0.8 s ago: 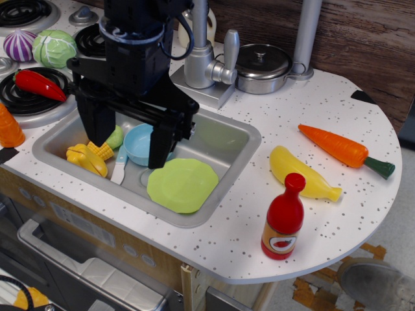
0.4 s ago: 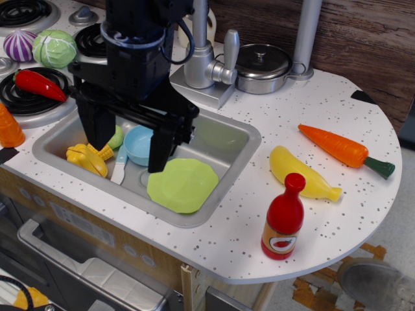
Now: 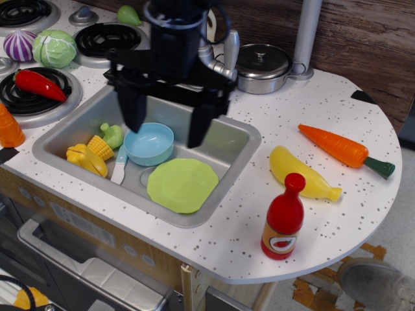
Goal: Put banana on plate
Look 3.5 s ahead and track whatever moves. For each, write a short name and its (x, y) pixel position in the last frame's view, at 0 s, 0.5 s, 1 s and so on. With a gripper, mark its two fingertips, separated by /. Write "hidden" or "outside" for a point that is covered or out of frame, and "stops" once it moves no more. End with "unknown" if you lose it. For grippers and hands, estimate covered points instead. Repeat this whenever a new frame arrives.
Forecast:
yellow toy banana: (302, 175) (302, 175) (302, 175) (302, 175) (288, 172) (254, 165) (219, 158) (191, 153)
black robot gripper: (135, 132)/(193, 147) (195, 136)/(250, 139) (253, 143)/(302, 133) (269, 168)/(313, 157) (265, 180)/(305, 169) (233, 172)/(269, 165) (201, 164)/(233, 161) (175, 158)/(204, 157)

